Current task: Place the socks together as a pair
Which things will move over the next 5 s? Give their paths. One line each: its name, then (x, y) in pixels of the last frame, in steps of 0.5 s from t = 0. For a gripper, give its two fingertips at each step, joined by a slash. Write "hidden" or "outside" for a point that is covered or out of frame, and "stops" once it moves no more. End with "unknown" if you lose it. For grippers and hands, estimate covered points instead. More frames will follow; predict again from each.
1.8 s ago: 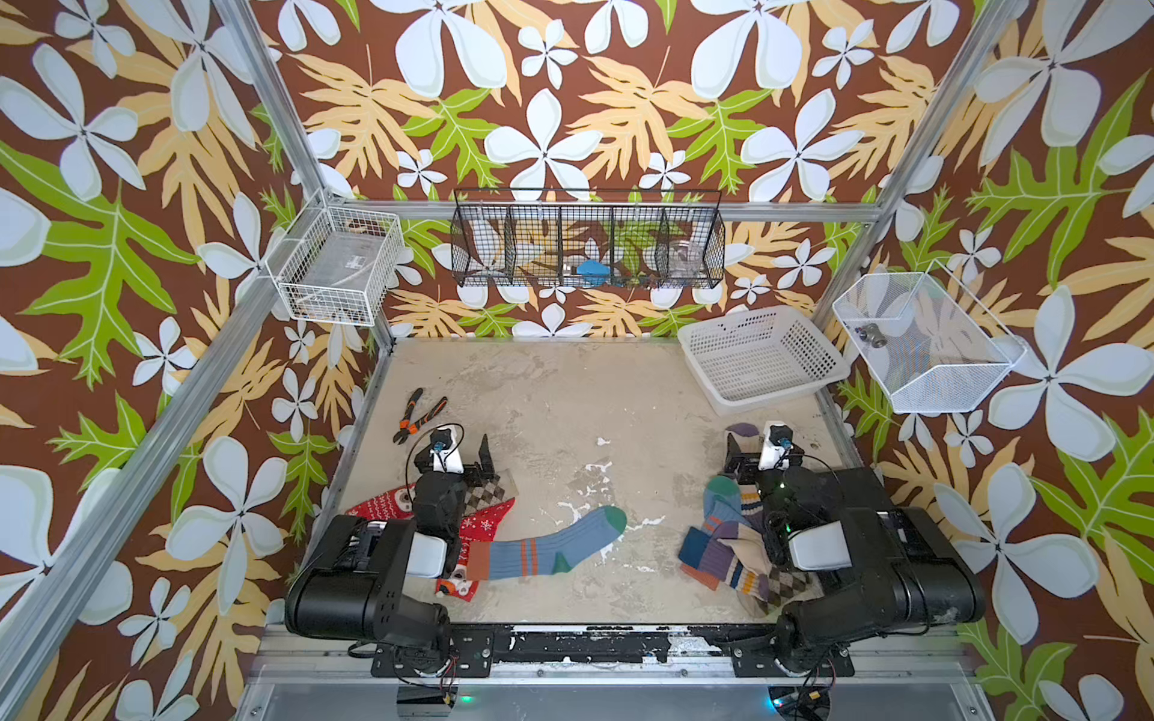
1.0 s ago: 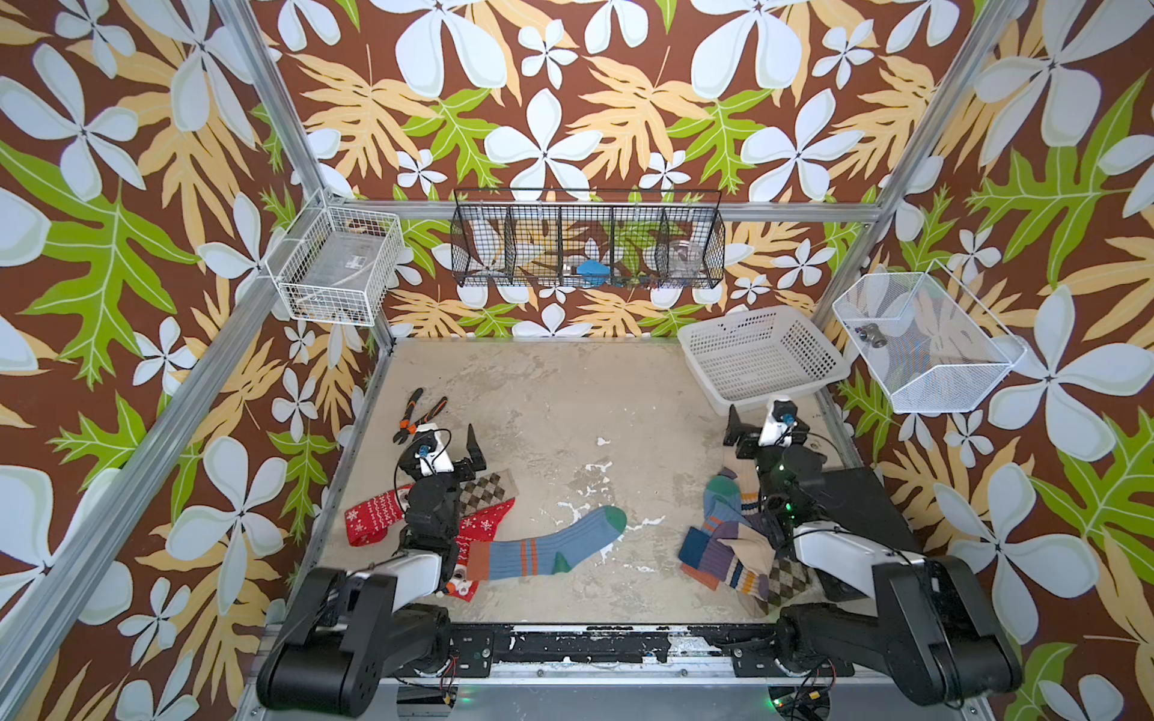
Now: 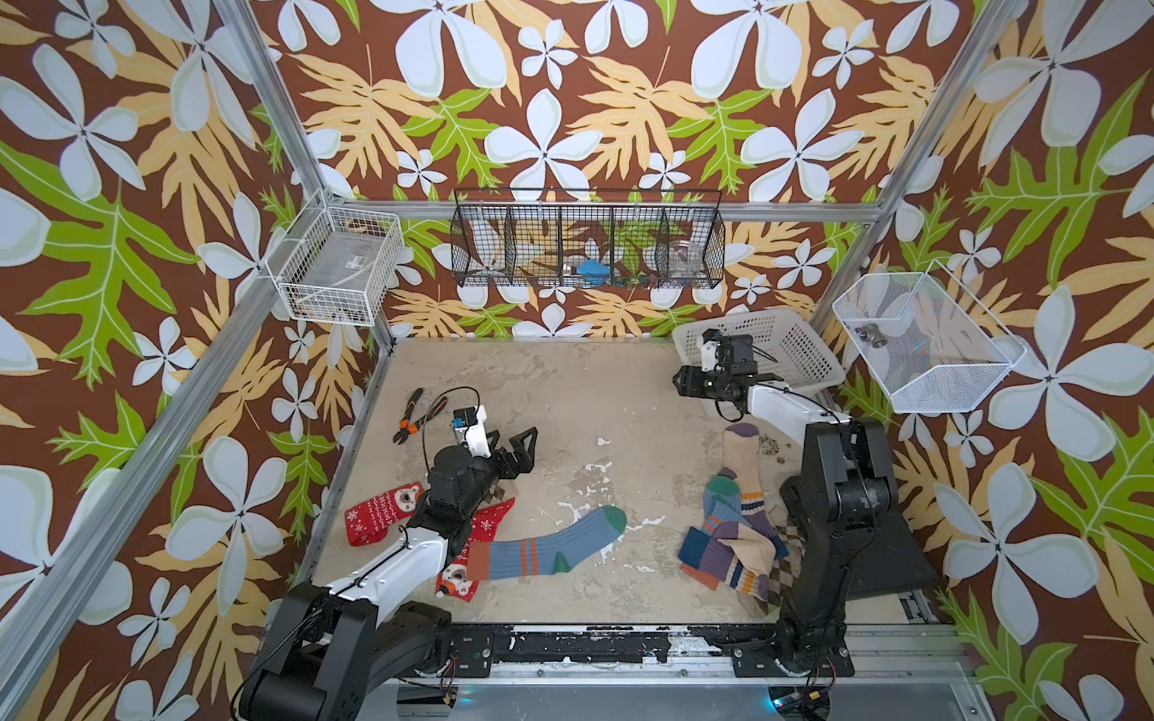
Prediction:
white plastic basket: (757, 357) (683, 364) (625, 370) stops
blue sock with orange stripes: (550, 548) (550, 548) (550, 548) (550, 548) (550, 547) (589, 508) (615, 485) (582, 521) (582, 521) (609, 503) (625, 494)
robot's left gripper: (499, 432)/(535, 430) (499, 436)/(535, 434) (511, 441)/(545, 439) (513, 460)/(548, 458) (509, 462)/(545, 461) (507, 462)/(543, 462) (505, 465)/(542, 465) (494, 468)/(532, 464) (505, 500)/(540, 496) (511, 511)/(544, 506) (512, 509)/(546, 505)
robot's right gripper: (673, 379)/(696, 381) (563, 389)/(578, 388) (582, 370)/(599, 367) (636, 502)/(653, 497) (617, 525)/(631, 519) (625, 494)/(626, 494) (659, 442)/(660, 441) (566, 513)/(575, 506) (635, 481)/(648, 479) (637, 474)/(637, 474) (655, 488)/(668, 484)

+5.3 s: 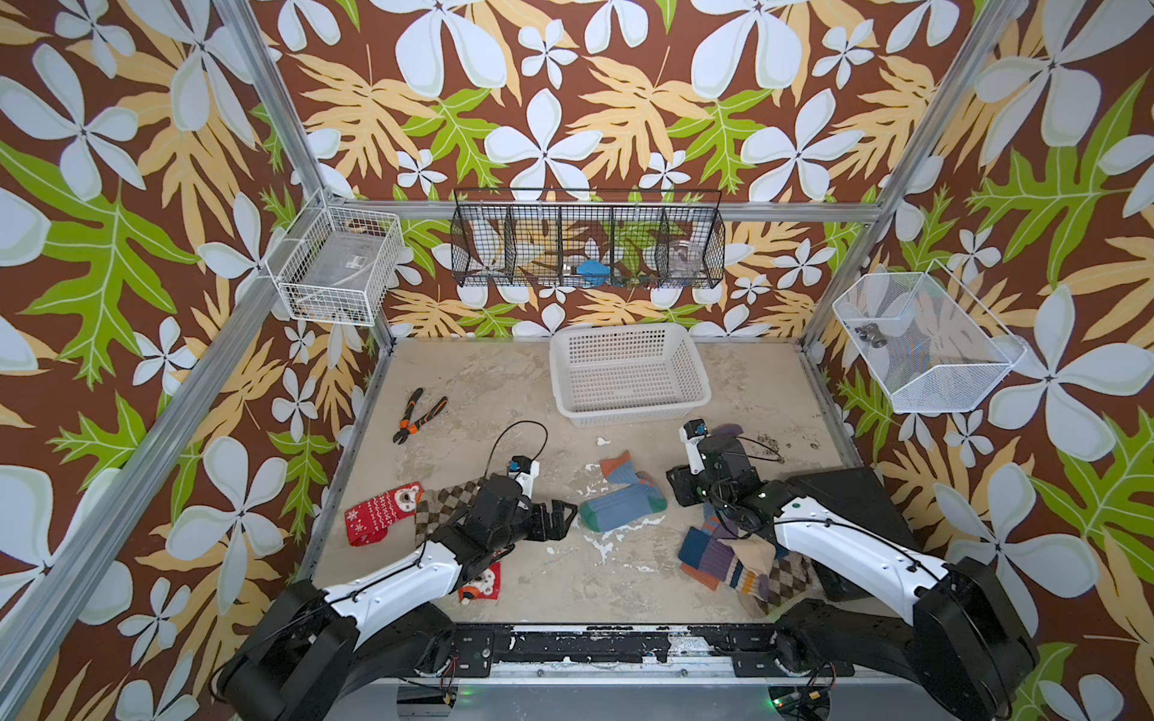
blue sock with orange stripes: (730, 507) (730, 507) (730, 507) (730, 507) (730, 507) (730, 507) (720, 482) (702, 464) (672, 476) (678, 513) (628, 557)
beige and purple sock: (730, 561) (730, 561) (730, 561) (730, 561) (730, 561) (730, 561) (729, 553) (736, 540) stops
robot's left gripper: (540, 508)/(575, 509) (564, 517)/(591, 520) (577, 520)/(582, 520) (550, 501)/(550, 501) (538, 475)/(550, 475) (535, 474)/(547, 475) (536, 469)/(548, 469) (536, 462)/(548, 462) (528, 458)/(540, 458) (527, 452)/(539, 452) (518, 462)/(531, 462)
robot's right gripper: (668, 474)/(685, 471) (627, 464)/(643, 460) (655, 464)/(655, 464) (682, 469)/(699, 470) (723, 474)/(741, 479) (723, 477)/(731, 480) (734, 436)/(734, 436) (708, 408)/(708, 408) (683, 416)/(683, 416) (687, 447)/(687, 447) (572, 534)/(575, 529)

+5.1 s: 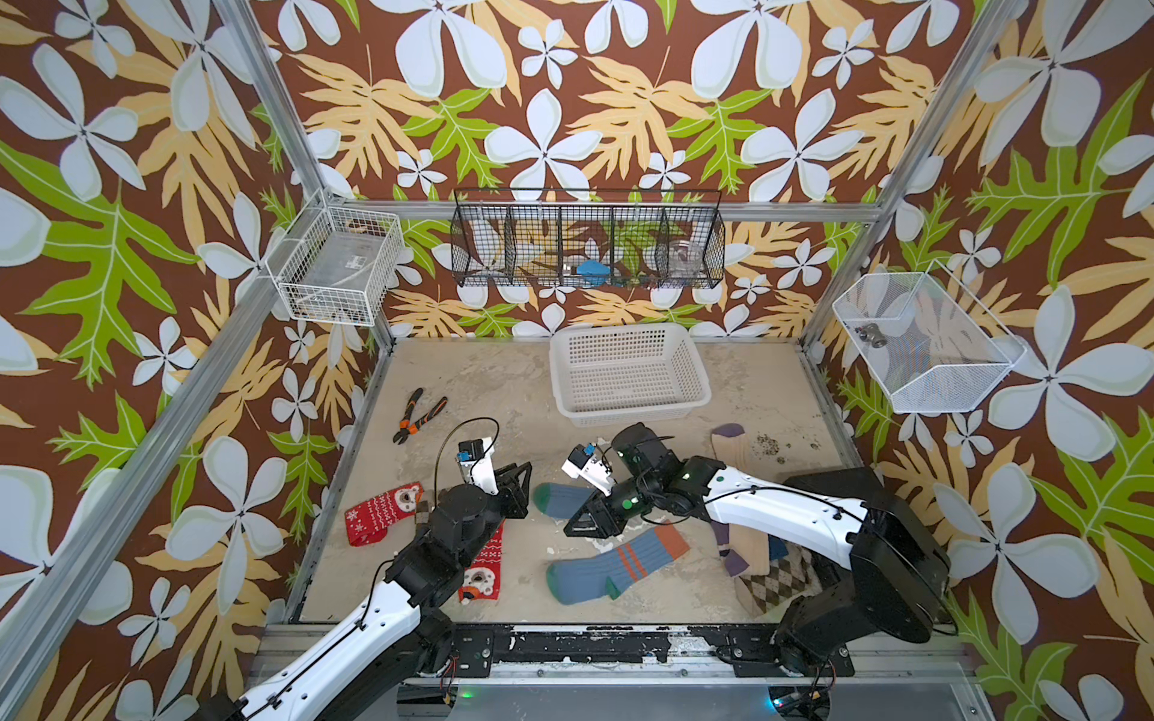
blue sock with orange stripes: (615, 566) (608, 571) (608, 571) (609, 570) (617, 562) (626, 553) (625, 539) (622, 504) (618, 483) stops
robot's left gripper: (517, 466)/(530, 465) (516, 490)/(545, 488) (527, 553)/(566, 552) (521, 561)/(563, 558) (517, 565)/(552, 562) (552, 563)/(568, 563) (560, 567)/(561, 567) (556, 485)/(557, 485) (567, 453)/(568, 453) (550, 463)/(551, 463) (562, 465)/(563, 465)
robot's right gripper: (566, 532)/(571, 525) (652, 494)/(664, 490) (671, 520)/(685, 518) (667, 528)/(679, 527) (685, 505)/(685, 505) (684, 508)/(684, 508) (682, 505)/(682, 505) (678, 471)/(678, 471) (668, 448)/(669, 448) stops

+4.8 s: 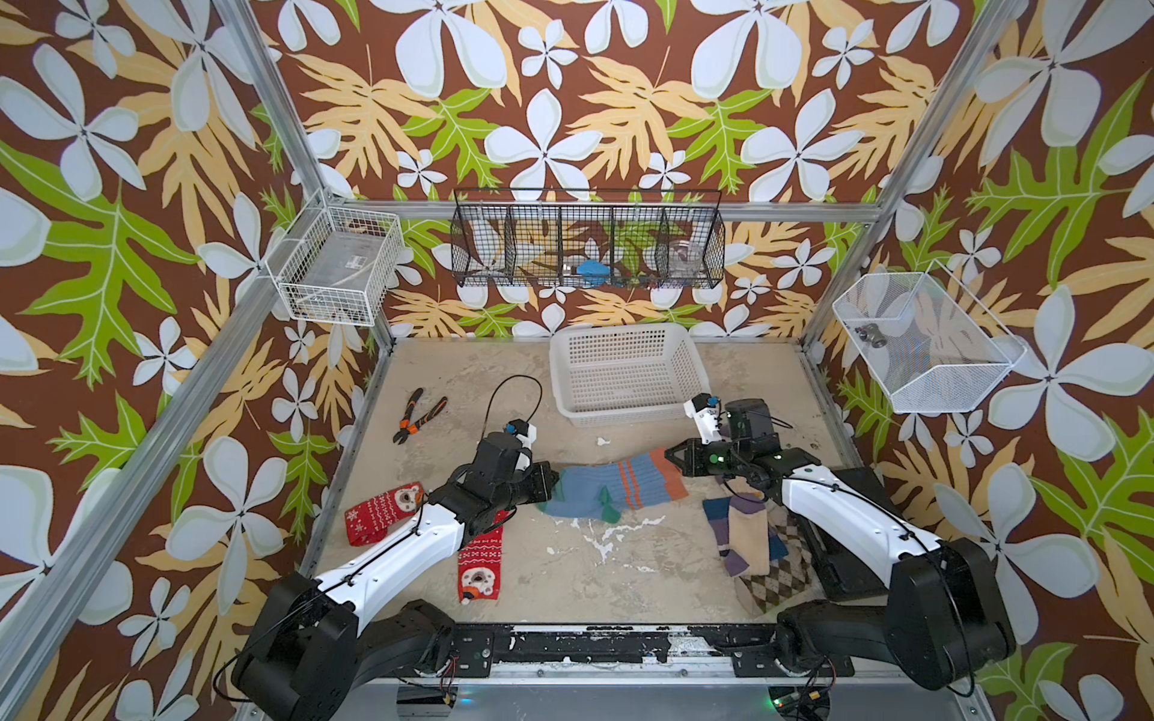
blue sock with orange stripes: (609, 499) (609, 499) (609, 499) (609, 499) (609, 499) (615, 458) (625, 393) stops
blue sock with orange stripes: (615, 487) (616, 500) (615, 493) (613, 494) (611, 497) (615, 456) (625, 392) stops
robot's left gripper: (558, 476)/(558, 476) (557, 486)/(558, 485) (556, 473)/(556, 473) (531, 493)/(558, 489) (530, 505)/(552, 502) (552, 471)/(554, 471) (588, 365)/(590, 365) (586, 369)/(588, 369) (575, 360)/(589, 356) (561, 427)/(576, 426) (573, 469)/(588, 468)
robot's right gripper: (665, 454)/(666, 454) (671, 466)/(671, 466) (669, 461)/(669, 461) (672, 476)/(687, 476) (670, 488)/(689, 489) (668, 459)/(669, 459) (687, 349)/(687, 349) (668, 366)/(668, 366) (674, 346)/(691, 347) (739, 417)/(759, 424) (727, 427)/(744, 435)

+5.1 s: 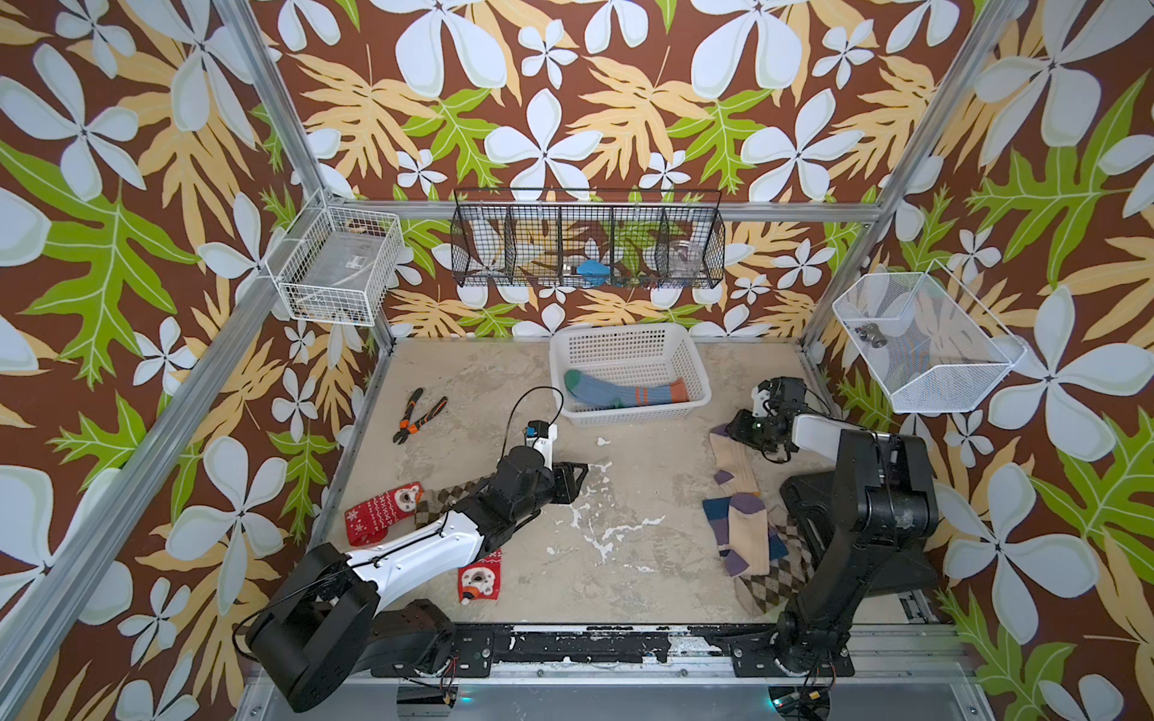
beige and purple sock: (745, 490) (709, 493) (645, 504) (620, 514) stops
beige and purple sock: (738, 537) (725, 534) (698, 526) (684, 523) (682, 523) (680, 521) (676, 517) (665, 454) (649, 443) (691, 425) (617, 488)
robot's left gripper: (573, 468)/(587, 468) (561, 460)/(576, 460) (538, 456)/(556, 455) (531, 486)/(552, 484) (540, 496)/(560, 495) (546, 501)/(564, 500) (550, 505)/(569, 504) (555, 491)/(574, 491) (535, 473)/(554, 472) (536, 469)/(554, 468) (515, 463)/(533, 460)
robot's right gripper: (727, 429)/(739, 434) (700, 430)/(700, 430) (593, 476)/(593, 476) (621, 475)/(635, 470) (643, 509)/(658, 504) (633, 510)/(650, 504) (653, 491)/(653, 491) (677, 405)/(677, 404) (676, 397)/(676, 397) (667, 397)/(667, 397) (553, 472)/(563, 466)

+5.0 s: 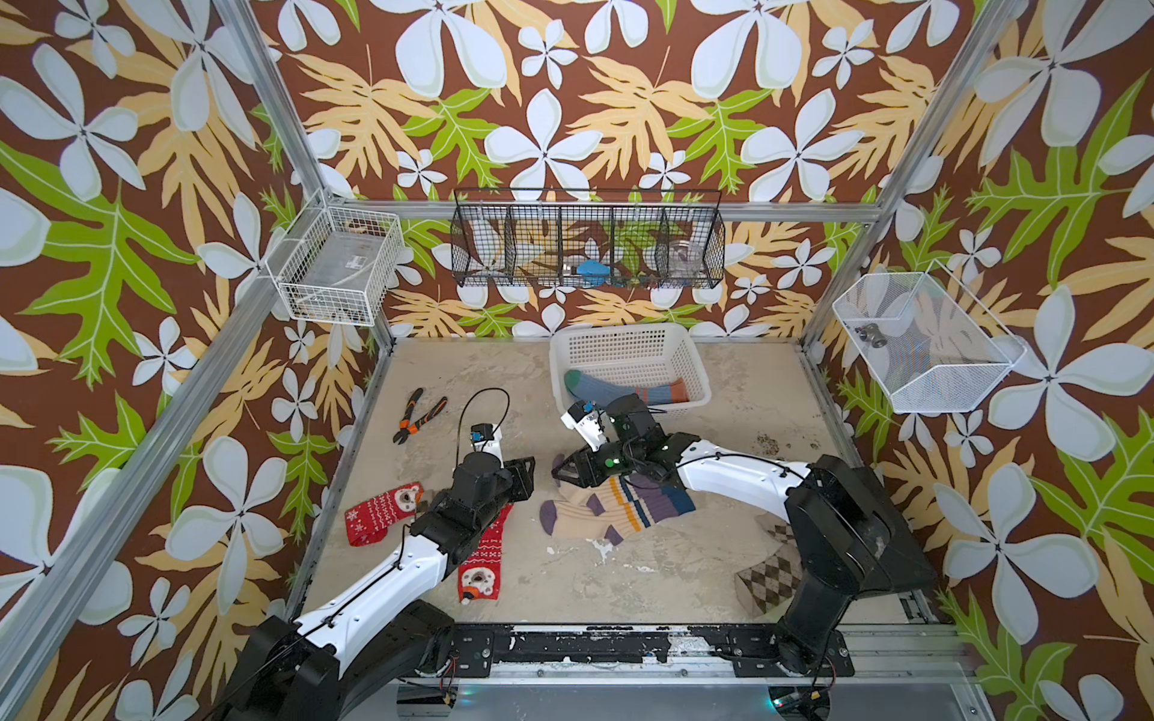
beige and purple sock: (617, 488) (612, 489) (608, 490) (609, 488) (610, 479) (617, 508) stops
robot's left gripper: (515, 463)/(533, 460) (519, 474)/(538, 470) (520, 489)/(539, 485) (538, 488)/(539, 488) (542, 477)/(544, 477) (548, 515)/(549, 514) (549, 514)/(551, 514) (548, 520)/(549, 520) (536, 528)/(555, 526) (548, 526)/(551, 525) (567, 465)/(569, 465)
robot's right gripper: (553, 472)/(563, 466) (641, 452)/(658, 449) (656, 474)/(673, 474) (663, 465)/(665, 465) (672, 452)/(672, 452) (678, 488)/(678, 488) (683, 481)/(683, 481) (686, 486)/(686, 486) (676, 497)/(700, 498) (674, 499)/(677, 499) (675, 448)/(676, 448)

